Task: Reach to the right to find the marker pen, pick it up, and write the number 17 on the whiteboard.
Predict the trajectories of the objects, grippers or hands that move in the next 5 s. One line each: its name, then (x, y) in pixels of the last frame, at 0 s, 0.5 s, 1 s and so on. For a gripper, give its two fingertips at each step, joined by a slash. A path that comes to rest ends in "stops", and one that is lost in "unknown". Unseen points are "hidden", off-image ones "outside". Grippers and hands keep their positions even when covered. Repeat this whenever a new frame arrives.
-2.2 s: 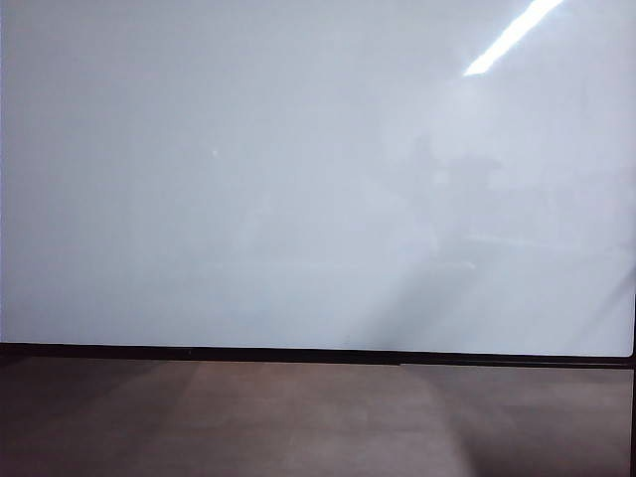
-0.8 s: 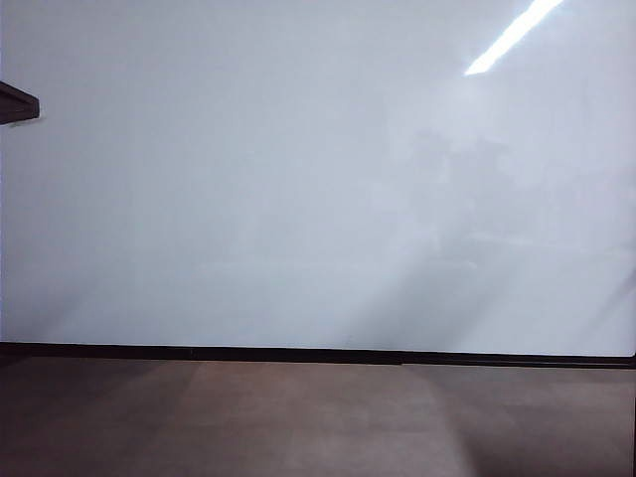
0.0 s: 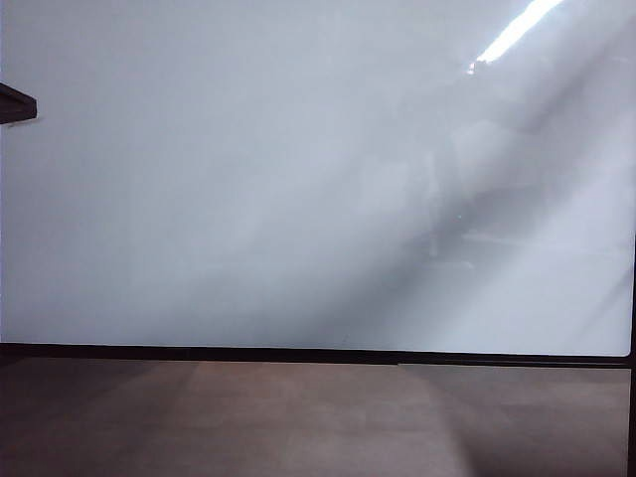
robot's left gripper: (85, 162)/(85, 162) (85, 162)/(85, 162) (85, 162)/(85, 162) (85, 162)/(85, 162) (85, 162)/(85, 162) (85, 162)/(85, 162) (53, 1)/(53, 1) outside outside stops

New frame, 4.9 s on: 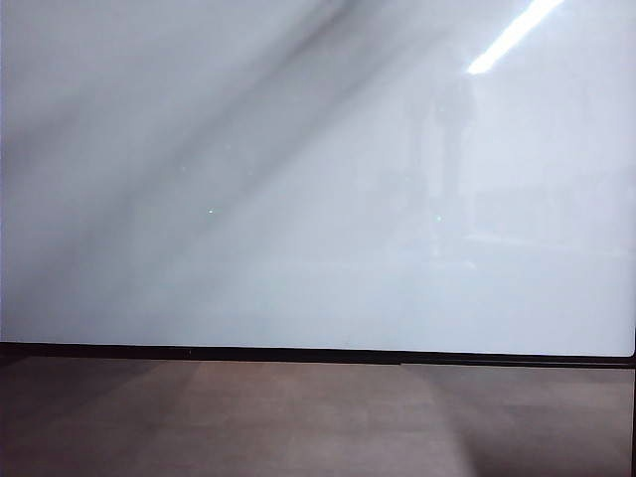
robot's right gripper: outside outside (408, 1)/(415, 3) outside outside outside outside outside outside outside (460, 45)/(467, 47)

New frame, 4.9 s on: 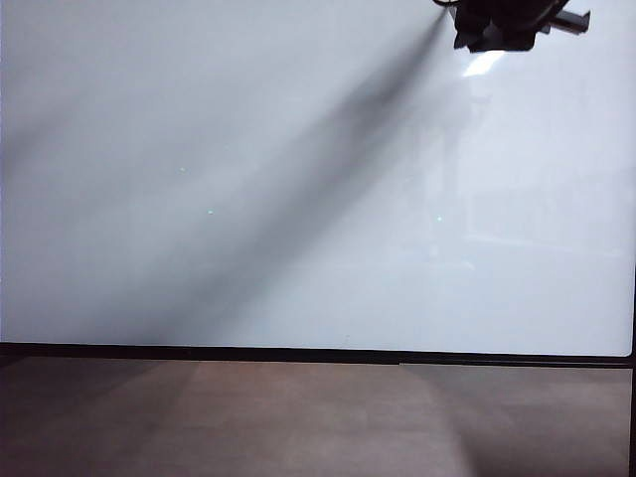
robot's left gripper: outside outside outside (17, 115)/(17, 115) outside outside outside outside stops
robot's right gripper: (459, 46)/(466, 48) outside outside outside outside outside outside outside outside outside outside

